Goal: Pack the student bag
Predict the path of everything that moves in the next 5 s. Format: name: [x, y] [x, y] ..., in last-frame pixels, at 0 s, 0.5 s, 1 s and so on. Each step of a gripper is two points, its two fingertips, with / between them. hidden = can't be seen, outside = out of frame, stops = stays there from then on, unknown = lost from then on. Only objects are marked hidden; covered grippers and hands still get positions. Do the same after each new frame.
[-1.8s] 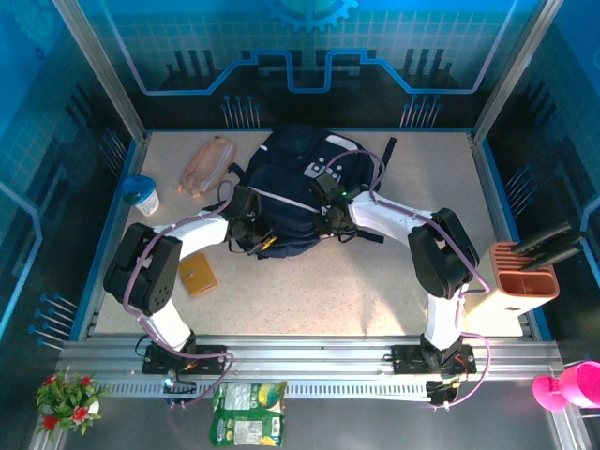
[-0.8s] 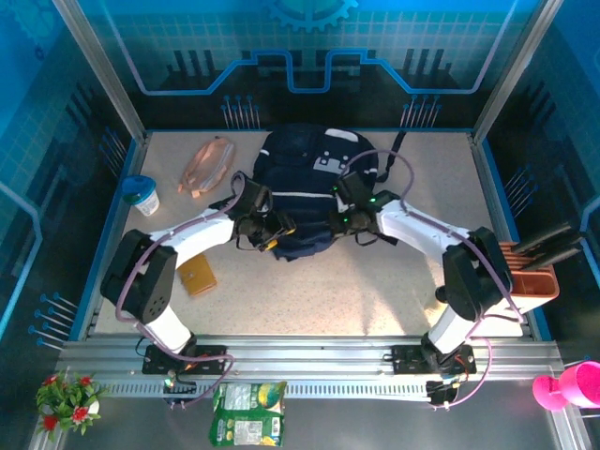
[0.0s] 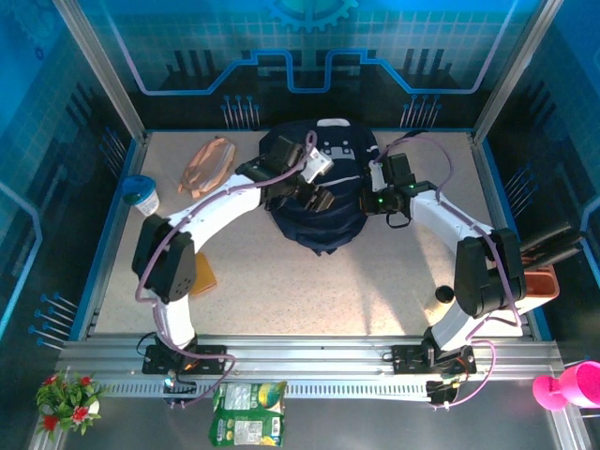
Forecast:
left gripper: [322, 211]/[333, 200] [320, 214]/[331, 205] [324, 202]/[328, 198] [328, 194]/[331, 190] [331, 190]/[334, 185] [332, 188]/[335, 183] [326, 189]/[330, 179] [325, 220]/[327, 207] [328, 220]/[329, 208] stops
right gripper: [362, 204]/[362, 201] [362, 203]/[362, 200] [358, 211]/[358, 207] [334, 222]/[334, 218] [339, 217]/[341, 207] [356, 207]/[350, 189] [358, 202]/[347, 185] [356, 199]/[344, 183] stops

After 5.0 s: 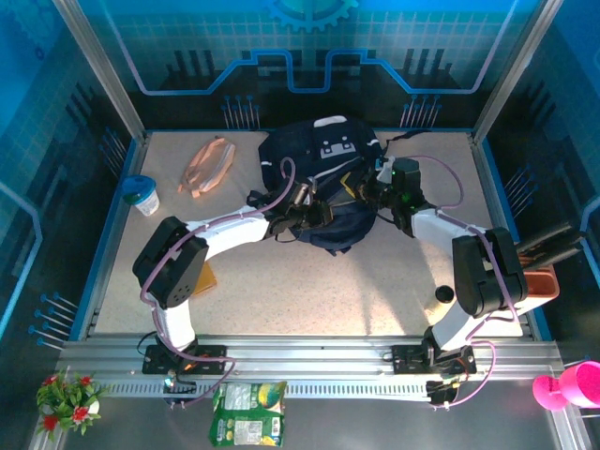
navy blue backpack: [322, 181] [322, 181] [325, 184] [329, 188] [331, 189] [335, 189] stops
pink pencil case: [207, 166] [207, 166] [207, 166] [207, 166] [207, 166] [207, 166] [207, 166] [208, 168] [221, 187] [236, 209] [241, 214]
left gripper: [329, 217]/[330, 210] [331, 214]/[331, 210] [316, 214]/[316, 210] [301, 214]/[301, 210] [281, 207]/[284, 202] [254, 194]/[263, 184] [226, 181]/[242, 167] [212, 183]/[233, 168] [219, 206]/[243, 188] [230, 229]/[256, 208] [225, 230]/[250, 210]
right gripper: [354, 198]/[341, 181] [354, 197]/[341, 181] [359, 199]/[346, 183] [364, 201]/[352, 185] [368, 202]/[357, 187] [371, 203]/[361, 189] [374, 203]/[366, 191] [376, 203]/[368, 191] [366, 202]/[359, 191] [352, 200]/[346, 191] [323, 207]/[319, 195]

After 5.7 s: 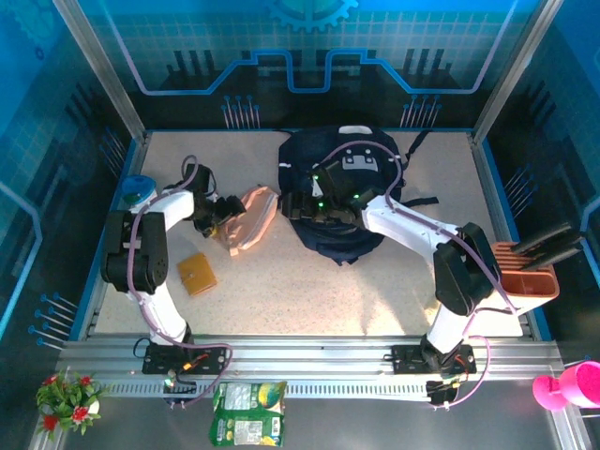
pink pencil case: [248, 219] [269, 228] [268, 222] [260, 207] [254, 194] [258, 177] [256, 176] [321, 160] [385, 166] [411, 178] [415, 180]
left gripper: [218, 232]/[242, 213] [248, 246]/[271, 231] [247, 232]/[262, 219] [241, 218]/[249, 210] [236, 206]/[239, 202] [244, 193]/[243, 188] [245, 192]/[244, 188] [285, 195]/[287, 185] [325, 217]/[333, 205] [342, 226]/[353, 216] [345, 210]/[351, 205]
right gripper: [284, 217]/[282, 201] [284, 217]/[282, 201] [288, 222]/[285, 205] [287, 221]/[284, 205] [287, 220]/[283, 204] [291, 209]/[272, 188] [272, 197]/[269, 192] [325, 183]/[323, 178] [382, 191]/[380, 187] [406, 204]/[405, 199] [410, 206]/[408, 202]

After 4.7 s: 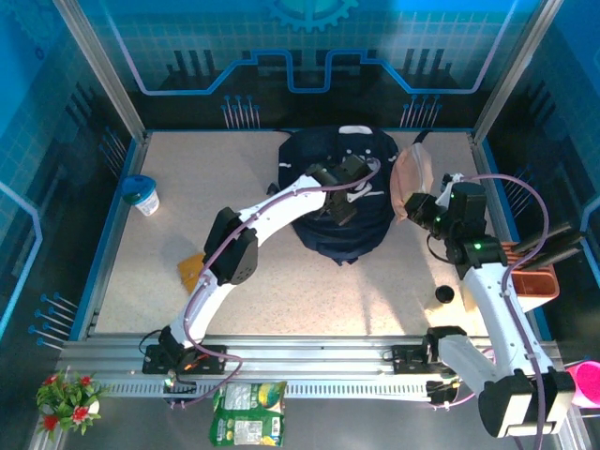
navy blue backpack: [338, 189] [338, 189] [339, 188] [337, 190] [326, 195] [320, 195] stops
pink pencil case: [412, 181] [417, 183] [410, 191] [367, 194] [348, 185] [334, 180] [334, 182] hidden hidden hidden hidden
left gripper: [343, 223]/[353, 214] [343, 197]/[348, 193] [336, 168]/[339, 164] [338, 172]/[341, 167] [327, 177]/[329, 172] [320, 175]/[322, 170] [315, 175]/[315, 166] [289, 189]/[294, 174] [264, 206]/[274, 194] [271, 209]/[277, 200] [277, 208]/[278, 203]
right gripper: [407, 206]/[405, 202] [412, 208]/[410, 204] [406, 214]/[404, 209] [371, 209]/[369, 205] [353, 199]/[351, 194] [350, 196]/[344, 187] [371, 198]/[366, 184] [379, 198]/[379, 182] [375, 200]/[375, 185] [367, 207]/[366, 192] [351, 219]/[350, 204]

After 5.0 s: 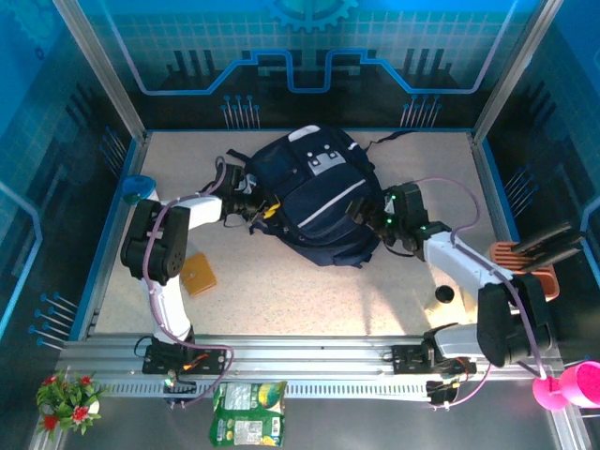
navy blue backpack: [316, 195] [307, 192] [294, 188] [296, 187] [299, 185] stops
left gripper: [277, 208]/[278, 203] [272, 203]/[271, 200] [266, 205]/[265, 202] [271, 203]/[270, 200] [277, 202]/[276, 198] [277, 202]/[277, 199] [277, 202]/[277, 198] [279, 201]/[278, 197] stops
right gripper: [351, 219]/[350, 204] [327, 208]/[327, 192] [331, 196]/[331, 181] [311, 230]/[311, 213] [288, 233]/[288, 214] [281, 221]/[278, 202] [275, 210]/[271, 196] [274, 204]/[272, 197] [284, 208]/[283, 203] [293, 218]/[293, 210] [288, 216]/[288, 207]

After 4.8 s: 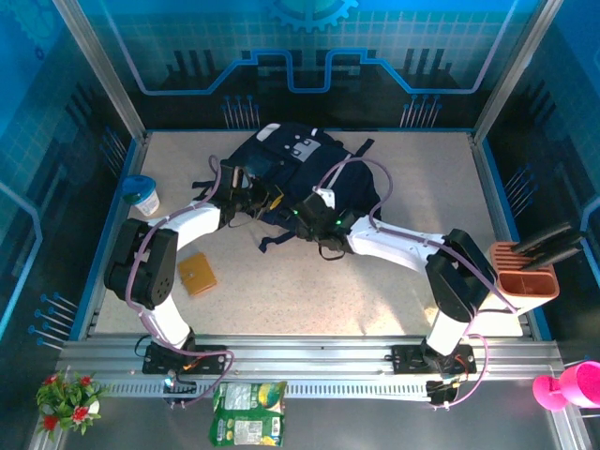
left gripper: [282, 198]/[281, 194] [282, 198]/[281, 194] [282, 198]/[281, 194] [282, 197]/[281, 193] [286, 198]/[285, 194] [277, 191]/[277, 188] [275, 200]/[274, 197] [273, 207]/[272, 204] [277, 209]/[276, 205] [279, 207]/[278, 203] [278, 198]/[277, 194]
right gripper: [291, 218]/[290, 209] [285, 213]/[285, 204] [284, 206]/[284, 202] [290, 208]/[290, 203] [316, 216]/[316, 209] [317, 229]/[316, 217] [299, 228]/[298, 220] [288, 227]/[287, 222] [306, 228]/[306, 223] [326, 217]/[326, 212] [324, 215]/[324, 210]

